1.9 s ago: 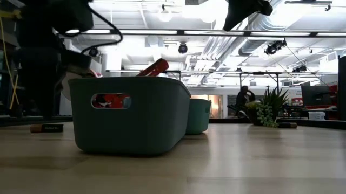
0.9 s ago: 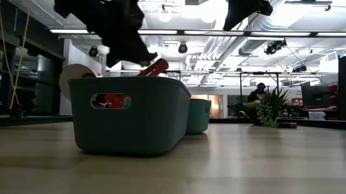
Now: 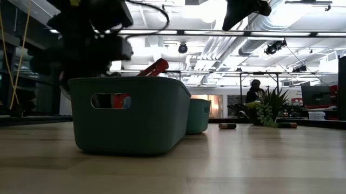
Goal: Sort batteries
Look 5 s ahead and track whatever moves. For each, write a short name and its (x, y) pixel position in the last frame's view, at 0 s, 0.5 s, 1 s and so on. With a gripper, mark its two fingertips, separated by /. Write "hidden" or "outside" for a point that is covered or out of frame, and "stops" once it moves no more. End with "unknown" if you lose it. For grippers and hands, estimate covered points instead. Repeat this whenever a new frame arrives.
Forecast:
black and copper battery: (228, 126) (228, 126) (228, 126) (228, 126) (228, 126) (228, 126) (196, 79) hidden hidden hidden hidden
robot's left gripper: (111, 118)/(100, 118) (91, 134)/(90, 134) (152, 88)/(151, 87) (165, 66)/(167, 60) (129, 9)/outside outside outside (51, 46)/(53, 35) outside outside outside
robot's right gripper: (225, 31)/(225, 31) (225, 31)/(225, 31) (225, 31)/(225, 31) (224, 49)/(227, 51) (235, 121)/(232, 119) (235, 135)/(233, 133) (202, 83)/(202, 84) (176, 83)/(182, 88) stops

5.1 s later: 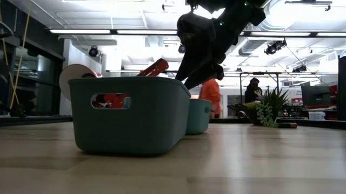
black and copper battery: hidden hidden hidden hidden hidden hidden hidden hidden hidden (41, 95) (155, 64)
robot's left gripper: outside (55, 74)/(56, 73) (164, 61)/(164, 60) (133, 74)/(138, 67) outside outside outside outside outside (73, 80)/(74, 78) (171, 65)/(172, 62)
robot's right gripper: (177, 82)/(183, 90) (175, 66)/(182, 76) outside/(195, 11) (196, 2)/(202, 14) (191, 27)/(197, 36) (188, 27)/(194, 36) (187, 25)/(193, 35) (186, 24)/(192, 34) (187, 25)/(193, 35) (186, 17)/(192, 28) outside/(196, 10)

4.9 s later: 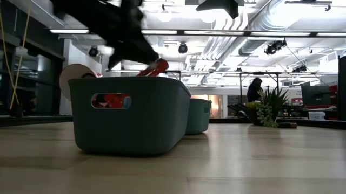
robot's left gripper: (156, 62)/(157, 60) (168, 73)/(174, 63) (121, 42)/(126, 29) (112, 27)/(116, 10) (110, 28)/(115, 10) (116, 18)/outside (119, 27)/(123, 11) stops
robot's right gripper: outside/(195, 9) (195, 11)/(201, 22) (190, 81)/(199, 87) (191, 112)/(198, 113) (190, 131)/(196, 131) (200, 108)/(200, 108) (182, 91)/(185, 93) (174, 83)/(181, 87) (187, 114)/(190, 114) (190, 129)/(190, 129) (200, 121)/(200, 121)

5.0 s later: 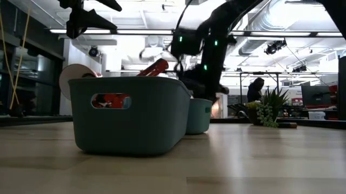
black and copper battery: (287, 126) (287, 126) (287, 126) (287, 126) (287, 126) (287, 126) (287, 126) (287, 126) (280, 116) (225, 92) hidden
robot's left gripper: (117, 27)/(122, 10) (117, 28)/(121, 11) (117, 28)/(121, 11) (118, 26)/(122, 10) (118, 27)/(122, 10) (118, 27)/(121, 10) (118, 27)/(122, 11) (120, 27)/(125, 10) (120, 27)/(125, 10) (120, 27)/(125, 11) (111, 32)/(114, 15)
robot's right gripper: (200, 121)/(200, 121) (183, 116)/(188, 117) (186, 130)/(193, 130) (192, 91)/(193, 91) (170, 80)/(172, 82) (205, 64)/(211, 67) (283, 102)/(294, 102) (285, 129)/(290, 126) (282, 130)/(283, 130) (205, 66)/(205, 68) (166, 71)/(177, 81)

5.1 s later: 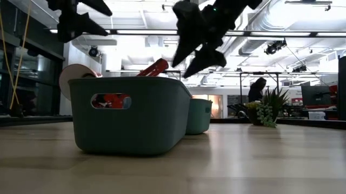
grey-blue plastic bin: (130, 115) (130, 115) (130, 115) (130, 115) (130, 115) (130, 115) (119, 114) (129, 113) stops
green plastic bin: (181, 116) (181, 116) (181, 116) (201, 116) (212, 116) (212, 116) (212, 116) (215, 116) (215, 116) (215, 116) (219, 116)
robot's left gripper: (109, 34)/(112, 16) (77, 97)/(78, 94) (81, 105)/(81, 105) (84, 103)/(84, 103) (84, 95)/(84, 95) (67, 113)/(67, 113) (78, 138)/(78, 138) (99, 127)/(99, 127) (83, 110)/(83, 110) (86, 98)/(86, 98) (87, 113)/(87, 113)
robot's right gripper: (171, 69)/(182, 79) (193, 86)/(193, 87) (178, 117)/(179, 117) (218, 117)/(218, 117) (236, 97)/(236, 97) (234, 73)/(234, 73) (154, 114)/(154, 114) (161, 104)/(161, 104) (189, 76)/(189, 76) (233, 110)/(233, 110) (217, 106)/(217, 106)

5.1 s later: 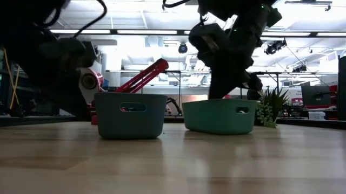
grey-blue plastic bin: (130, 115) (132, 115) (134, 116) (136, 116) stops
robot's left gripper: (90, 118)/(90, 118) (109, 129)/(109, 129) (114, 101)/(114, 101) (90, 20)/(90, 20) (85, 23)/(85, 23) (87, 25)/(87, 25) (87, 26)/(87, 26) (71, 71)/(71, 71) (68, 46)/(68, 46) (66, 29)/(66, 29) (66, 29)/(66, 29)
robot's right gripper: (211, 104)/(211, 104) (189, 95)/(189, 95) (192, 69)/(192, 69) (210, 17)/(210, 17) (238, 28)/(238, 28) (219, 55)/(219, 55) (243, 82)/(243, 82) (253, 96)/(253, 96) (269, 89)/(269, 89) (272, 32)/(272, 32) (273, 37)/(273, 37)

